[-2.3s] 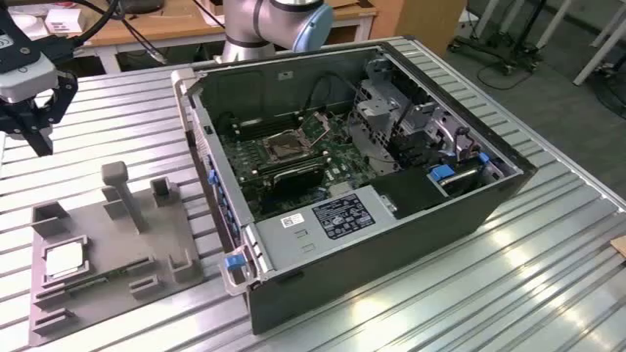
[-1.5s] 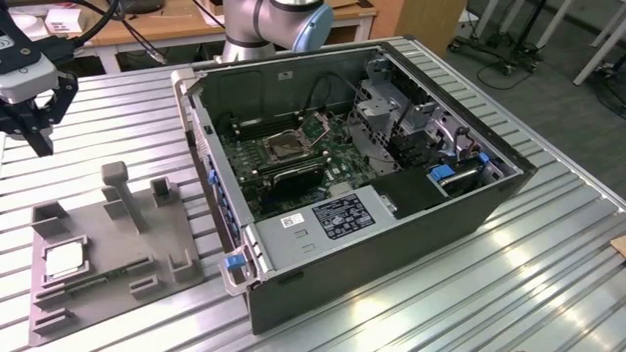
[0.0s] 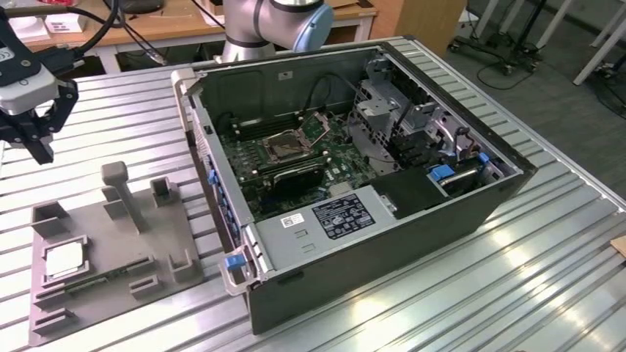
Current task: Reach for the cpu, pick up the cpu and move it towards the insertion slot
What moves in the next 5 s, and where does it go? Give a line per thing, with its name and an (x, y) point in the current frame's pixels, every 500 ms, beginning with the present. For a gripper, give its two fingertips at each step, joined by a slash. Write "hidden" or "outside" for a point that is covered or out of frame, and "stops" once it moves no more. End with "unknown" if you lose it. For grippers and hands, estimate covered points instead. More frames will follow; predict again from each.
black two-finger robot gripper: (43, 163)/(50, 161) (41, 167)/(48, 165) (40, 171)/(46, 169) (38, 175)/(45, 173) (35, 178)/(42, 176) (34, 180)/(41, 178) (34, 180)/(41, 178) (32, 181)/(39, 179) (30, 183)/(37, 181) stops

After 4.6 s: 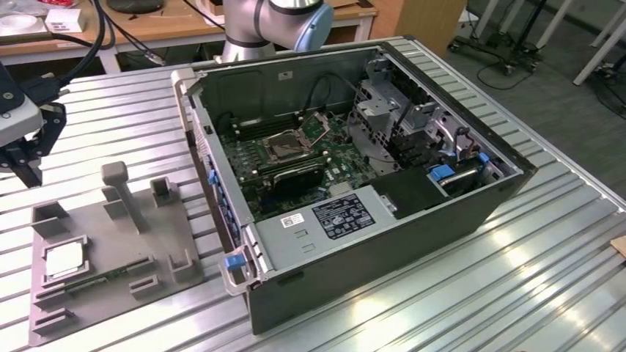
black two-finger robot gripper: (31, 187)/(38, 185) (32, 187)/(39, 185) (33, 189)/(39, 187) (33, 192)/(40, 190) (33, 196)/(40, 194) (29, 201)/(36, 199) (26, 206)/(32, 204) (27, 211)/(33, 209) (28, 216)/(35, 214) (30, 220)/(37, 218) (32, 224)/(39, 222)

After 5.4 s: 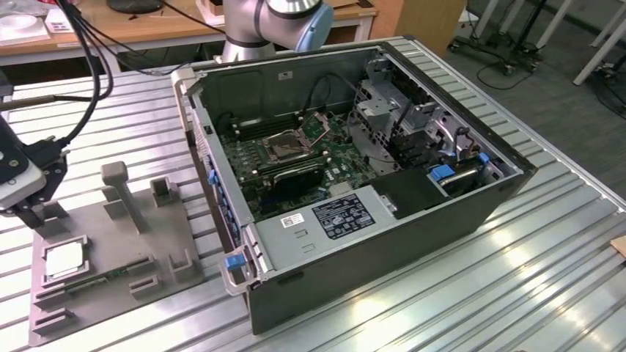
black two-finger robot gripper: (34, 228)/(41, 226) (36, 231)/(43, 229) (38, 235)/(45, 233) (40, 239)/(46, 237) (42, 242)/(48, 240) (42, 242)/(48, 240) (43, 243)/(49, 241) stops

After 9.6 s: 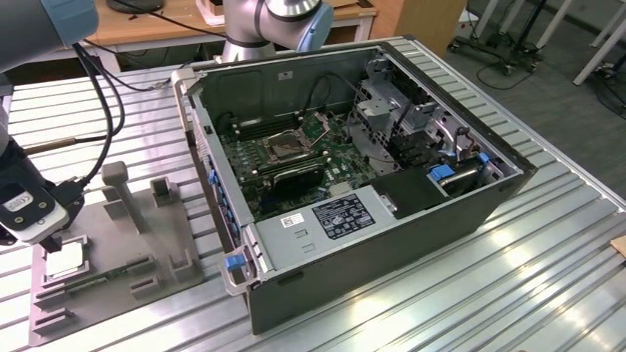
black two-finger robot gripper: (52, 251)/(59, 249) (52, 251)/(59, 249) (52, 252)/(59, 250) (53, 253)/(60, 251) (54, 254)/(61, 252) (52, 255)/(63, 252) (44, 258)/(70, 249) (40, 259)/(74, 248) stops

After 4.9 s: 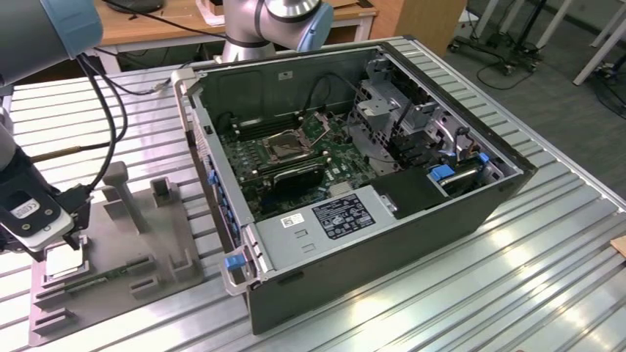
black two-finger robot gripper: (41, 261)/(77, 249) (41, 261)/(77, 249) (40, 262)/(78, 249) (38, 263)/(80, 248) (40, 265)/(82, 250) (43, 267)/(84, 253) stops

